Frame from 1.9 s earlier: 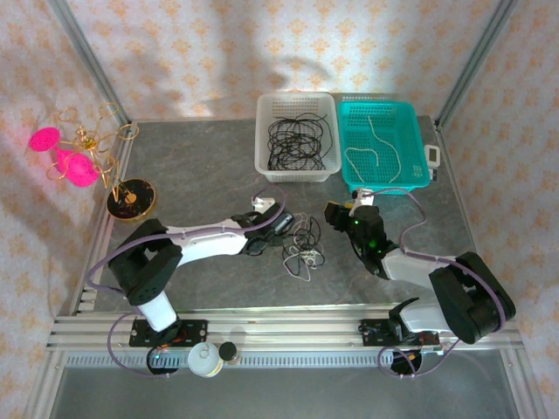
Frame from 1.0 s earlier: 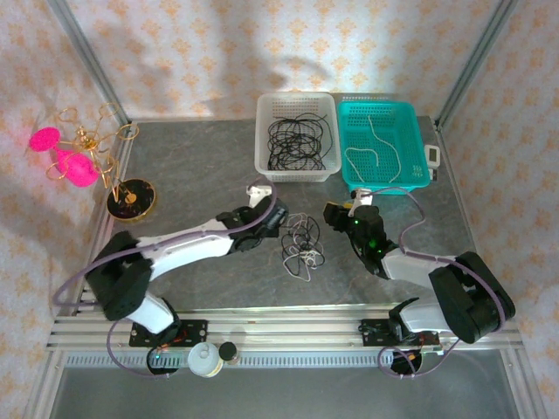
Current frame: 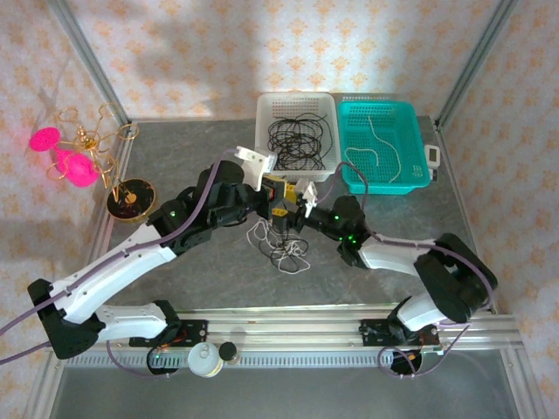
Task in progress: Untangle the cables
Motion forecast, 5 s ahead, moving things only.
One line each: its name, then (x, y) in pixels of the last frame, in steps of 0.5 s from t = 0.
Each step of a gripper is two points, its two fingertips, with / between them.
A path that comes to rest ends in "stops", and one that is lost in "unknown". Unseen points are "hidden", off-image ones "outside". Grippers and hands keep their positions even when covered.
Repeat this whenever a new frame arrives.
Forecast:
long black cable: (281, 223) (290, 186) (294, 186) (295, 184) (294, 180) (291, 175) (296, 180) (299, 186) (294, 189) (293, 197) (288, 194)
robot's left gripper: (284, 182)/(284, 182) (288, 166)/(288, 166) (282, 179)/(282, 179) (277, 183)/(277, 183) (275, 167)/(275, 167) (280, 129)/(280, 129) (281, 131)/(281, 131) (283, 134)/(283, 134) (283, 139)/(283, 139) (284, 147)/(284, 147) (277, 143)/(277, 143)
robot's right gripper: (268, 208)/(277, 191) (283, 185)/(284, 185) (314, 180)/(316, 180) (326, 178)/(328, 178) (293, 205)/(294, 203) (288, 226)/(288, 226) (298, 214)/(305, 207) (305, 213)/(317, 207) (309, 208)/(319, 201) (305, 219)/(316, 207) (308, 233)/(321, 217)

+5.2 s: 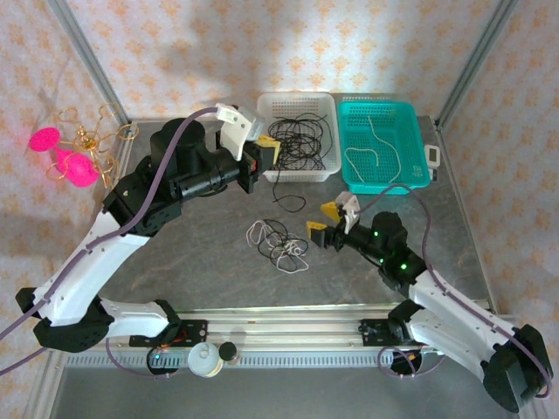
long black cable: (285, 192) (285, 190) (284, 183) (289, 174) (317, 147) (328, 142) (326, 143) (326, 143) (325, 140) (322, 136) (316, 137)
robot's left gripper: (277, 144)/(277, 144) (280, 148)/(280, 148) (280, 149)/(280, 149) (280, 153)/(280, 153) (258, 183)/(258, 183) (260, 211)/(260, 211) (267, 214)/(267, 214) (269, 216)/(269, 216) (268, 214)/(268, 214) (264, 212)/(264, 212) (261, 210)/(261, 210)
robot's right gripper: (308, 223)/(321, 209) (293, 206)/(303, 193) (289, 190)/(296, 180) (305, 171)/(305, 170) (368, 127)/(368, 127) (383, 87)/(383, 88) (379, 82)/(378, 82) (380, 82)/(379, 83) (380, 82)/(380, 83) (373, 74)/(372, 74) (372, 75)/(372, 75)

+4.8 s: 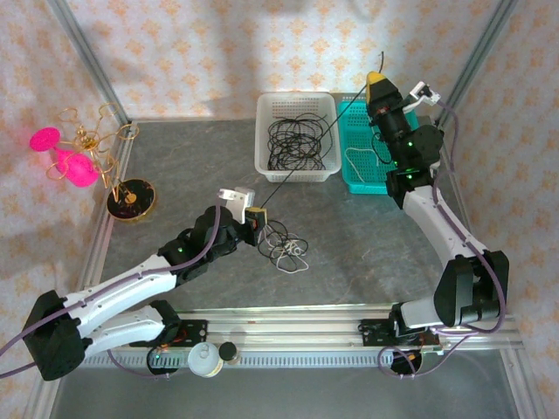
long black cable: (322, 136) (307, 139) (292, 141) (302, 115) (300, 134) (299, 138) (299, 141) stops
short black cable: (282, 240) (282, 240) (282, 240) (282, 240) (282, 240) (282, 240) (282, 240) (282, 240) (282, 240) (281, 238) (280, 217)
coiled black cable: (285, 245) (285, 245) (285, 245) (285, 245) (285, 245) (285, 245) (285, 245) (285, 245) (285, 245) (283, 244) (280, 233)
white cable: (279, 247) (279, 247) (279, 247) (279, 247) (279, 247) (279, 247) (279, 247) (279, 247) (279, 247) (279, 246) (277, 231)
robot's left gripper: (264, 211)/(264, 211) (255, 196)/(255, 196) (270, 112)/(270, 112) (279, 55)/(279, 55) (289, 83)/(289, 83) (274, 147)/(284, 151) (260, 148)/(279, 153) (242, 190)/(260, 194) (240, 200)/(256, 202) (236, 200)/(253, 202) (243, 195)/(260, 198)
robot's right gripper: (372, 74)/(372, 74) (384, 74)/(385, 80) (377, 91)/(381, 98) (378, 119)/(385, 125) (371, 140)/(378, 146) (340, 184)/(349, 189) (316, 224)/(326, 226) (303, 240)/(312, 241) (299, 243)/(306, 245) (304, 244)/(305, 244) (299, 197)/(299, 197)

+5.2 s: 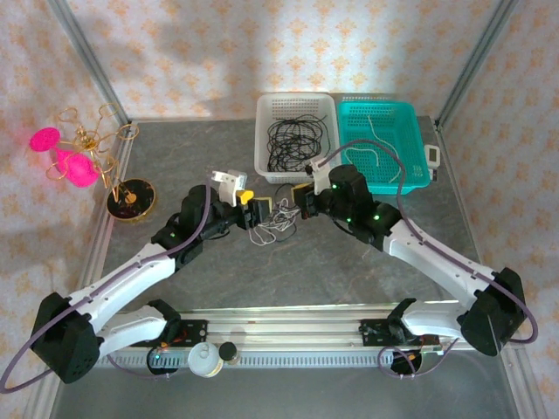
short black cable: (279, 204) (275, 200) (273, 194) (278, 191) (277, 188) (274, 182) (274, 182) (274, 182) (270, 161) (264, 138) (259, 116)
robot's left gripper: (252, 193)/(269, 199) (264, 188)/(272, 191) (270, 184)/(270, 184) (271, 186)/(271, 186) (263, 176)/(263, 176) (263, 174)/(263, 174) (265, 175)/(265, 175) (267, 174)/(267, 174) (260, 152)/(260, 152) (261, 126)/(261, 126) (243, 101)/(243, 101)
robot's right gripper: (294, 190)/(294, 190) (283, 193)/(283, 192) (289, 185)/(292, 183) (304, 164)/(312, 163) (313, 162)/(319, 162) (304, 180)/(313, 173) (287, 181)/(291, 180) (283, 183)/(283, 184) (285, 186)/(285, 187) (285, 203)/(286, 204) (295, 226)/(295, 227)

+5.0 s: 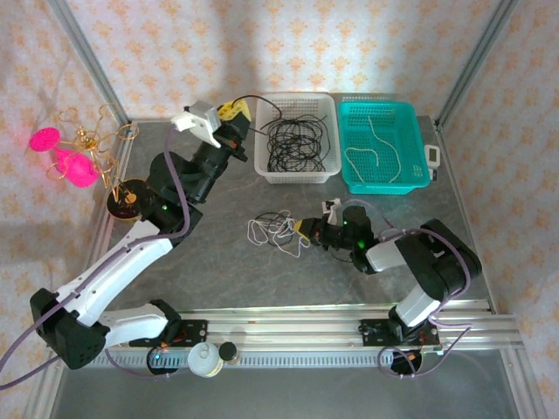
short black cable: (259, 116) (256, 128) (255, 138) (257, 141) (260, 145) (264, 167) (272, 177) (282, 178) (288, 151) (289, 100) (293, 92)
robot's left gripper: (243, 101)/(243, 101) (240, 114)/(240, 114) (245, 126)/(245, 126) (246, 128)/(246, 128) (246, 134)/(246, 134) (247, 163)/(247, 163) (264, 183)/(264, 183) (281, 191)/(281, 191) (284, 179)/(284, 179) (271, 111)/(271, 111) (277, 85)/(277, 85)
robot's right gripper: (295, 226)/(295, 227) (303, 192)/(310, 189) (266, 174)/(274, 159) (263, 155)/(267, 147) (272, 143)/(272, 143) (316, 139)/(317, 138) (322, 125)/(323, 124) (311, 108)/(311, 107) (330, 92)/(343, 67) (347, 111)/(384, 90) (334, 151)/(363, 140)

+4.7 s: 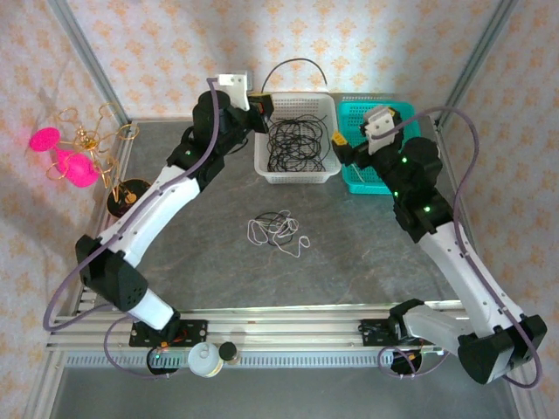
short black cable: (288, 79) (296, 100) (301, 122) (298, 139) stops
coiled black cable: (274, 227) (274, 227) (274, 227) (274, 227) (274, 227) (274, 227) (274, 227) (275, 228) (271, 227) (263, 227) (259, 226)
white cable: (277, 232) (277, 232) (277, 232) (277, 232) (277, 232) (277, 232) (277, 232) (277, 230) (276, 226) (274, 221) (273, 217)
robot's left gripper: (269, 95)/(269, 95) (285, 89)/(285, 89) (285, 129)/(292, 127) (267, 126)/(283, 124) (227, 199)/(239, 197) (239, 231)/(246, 230) (243, 233)/(251, 233) (250, 230)/(250, 230) (237, 193)/(237, 193) (247, 183)/(247, 183) (252, 168)/(252, 168)
robot's right gripper: (338, 131)/(373, 111) (332, 167)/(355, 162) (327, 206)/(345, 207) (307, 217)/(321, 218) (289, 222)/(300, 221) (287, 224)/(297, 224) (286, 224)/(295, 224) (286, 224)/(295, 224) (277, 213)/(287, 206) (252, 203)/(259, 191) (242, 215)/(248, 208)

